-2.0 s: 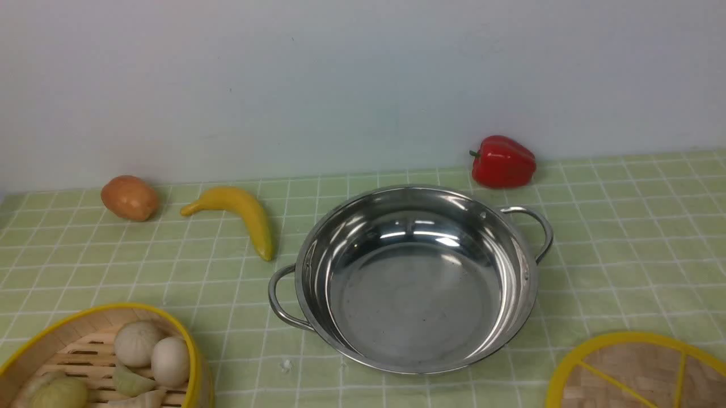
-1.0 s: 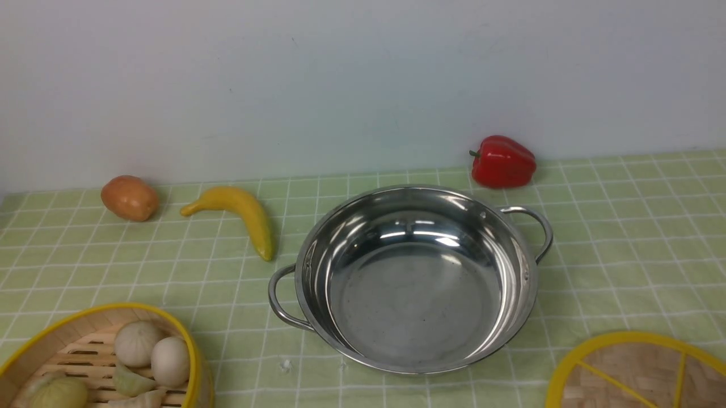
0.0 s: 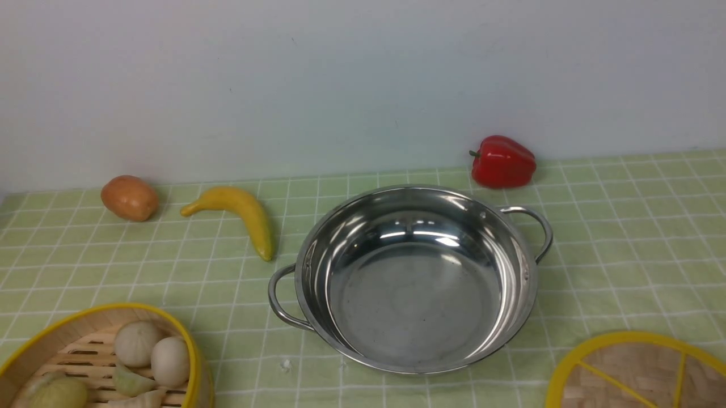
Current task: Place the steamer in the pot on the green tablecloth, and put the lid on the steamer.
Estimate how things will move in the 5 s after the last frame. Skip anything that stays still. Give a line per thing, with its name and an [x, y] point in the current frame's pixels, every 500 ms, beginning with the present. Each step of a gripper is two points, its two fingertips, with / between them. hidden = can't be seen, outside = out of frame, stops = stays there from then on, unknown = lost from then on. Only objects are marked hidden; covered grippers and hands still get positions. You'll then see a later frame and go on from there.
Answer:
bamboo steamer with dumplings: [98, 385] [98, 385] [98, 385] [98, 385] [98, 385] [98, 385] [98, 385] [97, 382] [100, 340] [272, 170] [404, 230]
robot's left gripper: outside outside outside outside outside outside outside outside [158, 392]/[161, 395] [300, 243]/[302, 247] [410, 300]/[411, 305]

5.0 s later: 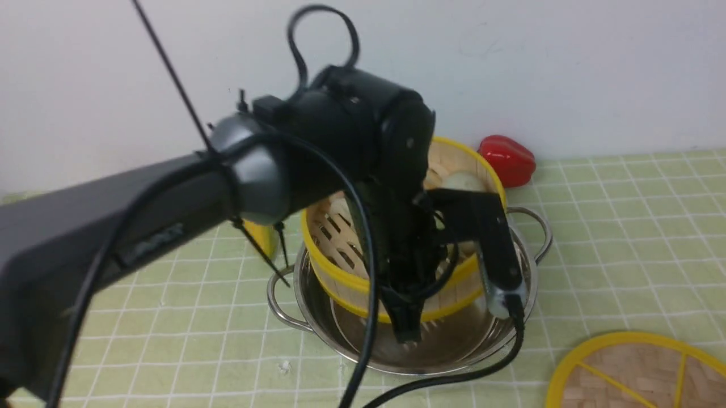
bamboo steamer with dumplings: [404, 230] [402, 248] [394, 270] [411, 265] [397, 270] stops
steel two-handled pot: [415, 279] [410, 278] [402, 272] [402, 272] [399, 269] stops
robot's left gripper: [410, 300]/[411, 305] [418, 314]/[419, 319] [415, 334]/[416, 338] [437, 329]/[438, 333] [424, 330]/[426, 335] [413, 310]/[424, 340] [428, 261]/[451, 310] [400, 115]/[404, 120] [359, 40]/[359, 40] [304, 62]/[307, 64] [27, 215]/[37, 216]

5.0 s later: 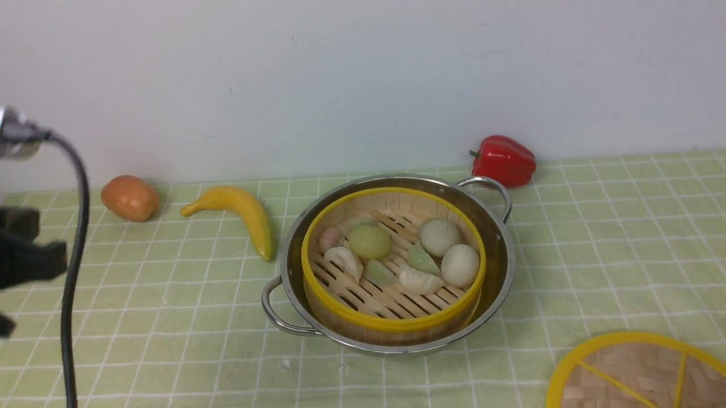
robot's left gripper: [27, 215]/[37, 216] outside/[6, 396] outside outside outside outside stops
robot's right gripper: outside outside outside outside outside outside outside outside outside outside/[709, 403] outside/[703, 399]

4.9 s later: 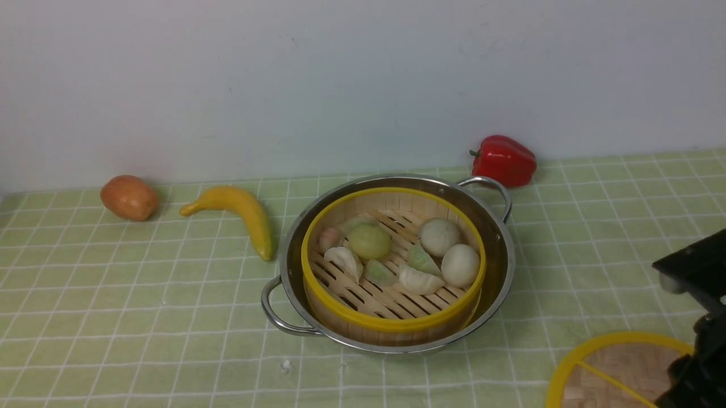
woven lid with yellow rim: [651, 403] [651, 403] [648, 367] [645, 322] [471, 221] [406, 230] [400, 223] [397, 233] [393, 243] [392, 249] [397, 251]
robot's right gripper: outside/[710, 400] outside outside [666, 332]/[681, 327] [494, 207]/[504, 200] [419, 216]/[427, 208] [411, 206]/[419, 199] [409, 218]/[417, 211] [390, 220]/[398, 212] [387, 227]/[395, 219] [393, 222]/[402, 215]

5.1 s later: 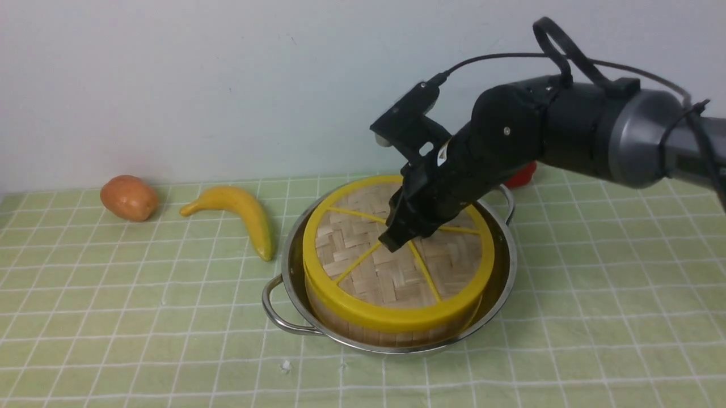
robot's right gripper: [396, 226]/[404, 219] [396, 231]/[404, 224] [391, 223]/[399, 215] [390, 231]/[398, 224] [391, 229]/[399, 222] [393, 231]/[402, 222] [388, 188]/[414, 163] [366, 132]/[383, 124] [413, 186]/[431, 176] [672, 267]/[698, 254] outside

